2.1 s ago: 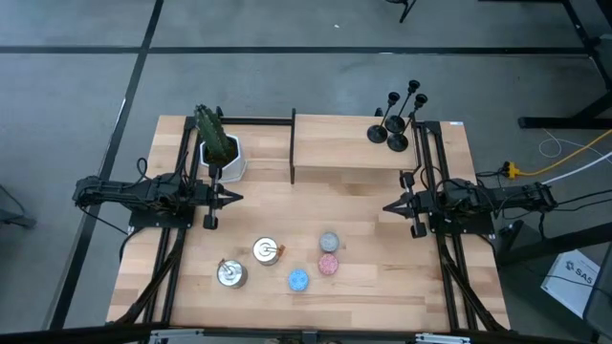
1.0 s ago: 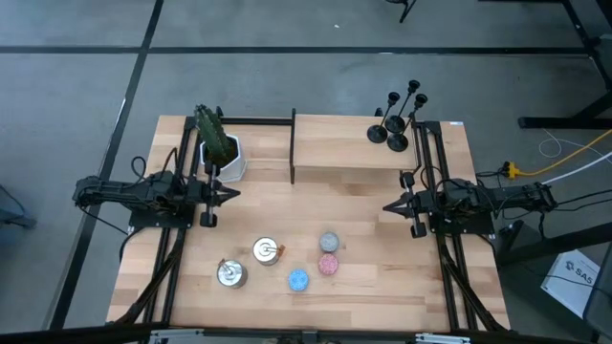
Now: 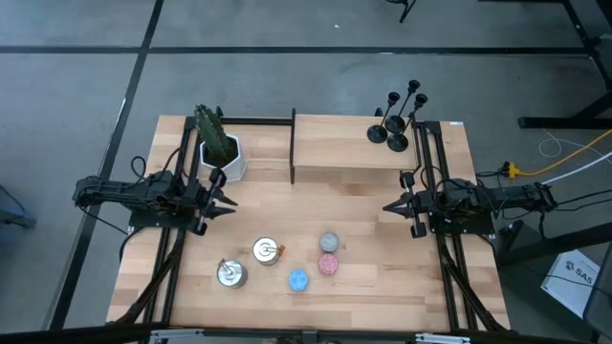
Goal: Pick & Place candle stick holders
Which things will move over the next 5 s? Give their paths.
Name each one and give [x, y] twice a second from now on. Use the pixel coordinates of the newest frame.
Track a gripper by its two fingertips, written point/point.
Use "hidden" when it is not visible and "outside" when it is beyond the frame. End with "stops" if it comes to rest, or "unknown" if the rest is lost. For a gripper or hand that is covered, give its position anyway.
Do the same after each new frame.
robot's left gripper: [238, 206]/[236, 210] [244, 206]/[239, 218] [266, 209]/[260, 223] [296, 212]/[290, 234] [319, 232]/[312, 253] [336, 237]/[328, 257] [336, 233]/[328, 252] [335, 233]/[329, 252] [337, 231]/[332, 248] stops

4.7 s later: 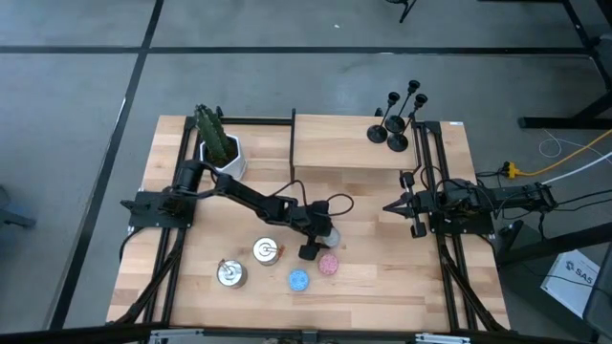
grey round candle tin: [331, 237] [331, 233] [333, 218] [332, 179] [331, 139] [327, 125] [322, 118] [318, 115] [314, 119] [313, 124] [314, 125]
robot's left gripper: [335, 231]/[330, 248] [335, 226]/[331, 243] [338, 214]/[334, 233] [335, 170]/[335, 189] [330, 123]/[335, 142] [326, 116]/[332, 132] [321, 110]/[328, 124] [318, 109]/[325, 123] [312, 115]/[320, 129] [312, 118]/[319, 133] [310, 118]/[320, 135]

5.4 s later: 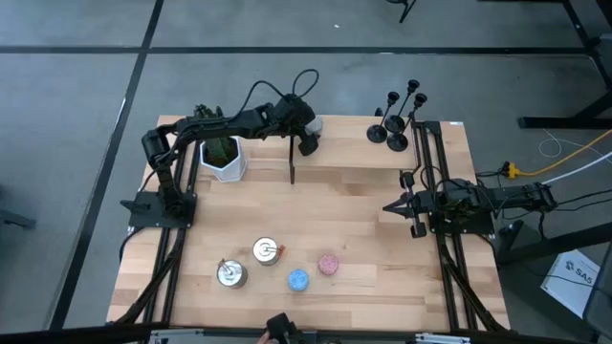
robot's left gripper: [310, 118]/[320, 136] [309, 117]/[318, 136] [310, 141]/[318, 160] [317, 199]/[320, 221] [321, 223]/[323, 246] [328, 231]/[331, 252] [331, 243]/[327, 265] [333, 255]/[325, 276] [337, 258]/[329, 278] [337, 255]/[330, 273] [337, 252]/[333, 269]

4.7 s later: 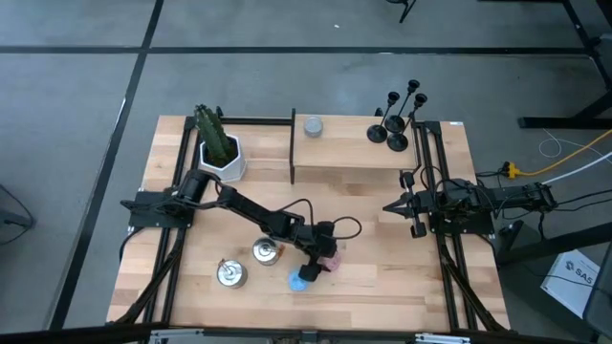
pink round candle tin: [330, 261] [332, 255] [337, 242] [337, 219] [334, 186] [333, 157] [333, 132] [341, 131] [337, 125] stops
robot's left gripper: [337, 254]/[331, 271] [337, 248]/[333, 265] [343, 233]/[340, 252] [342, 213]/[341, 232] [337, 176]/[341, 195] [336, 143]/[342, 160] [333, 123]/[341, 139] [343, 124]/[350, 139] [335, 121]/[344, 135] stops

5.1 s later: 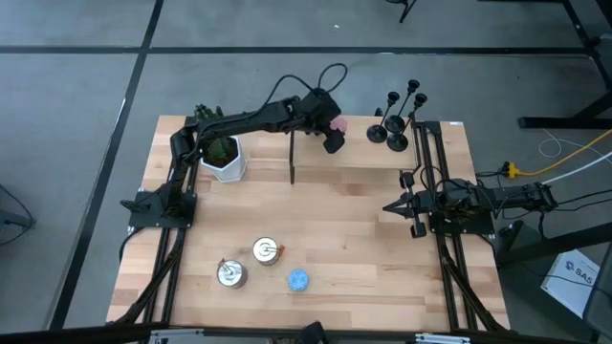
robot's left gripper: [335, 120]/[344, 134] [337, 127]/[346, 141] [333, 122]/[342, 135] [330, 119]/[340, 135] [330, 119]/[340, 135] [332, 114]/[342, 131] [339, 129]/[346, 151] [334, 179]/[332, 203] [331, 223]/[323, 248] [323, 240]/[316, 265] [319, 256]/[310, 279]

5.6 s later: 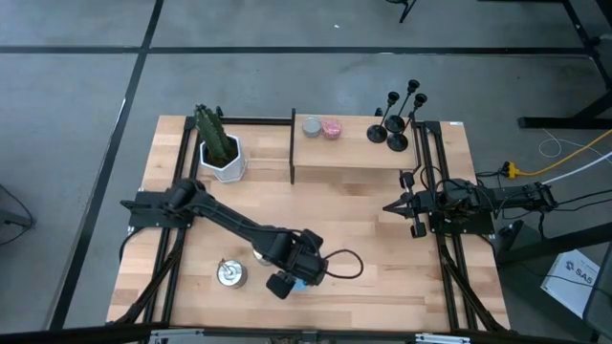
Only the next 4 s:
blue round candle tin: [298, 280] hidden hidden hidden hidden hidden hidden hidden [307, 255]
robot's left gripper: [309, 259]/[296, 278] [308, 268]/[291, 283] [306, 271]/[287, 282] [308, 274]/[288, 284] [308, 278]/[288, 288] [308, 278]/[291, 286] [309, 272]/[293, 282] [311, 265]/[296, 276] [317, 250]/[304, 264]

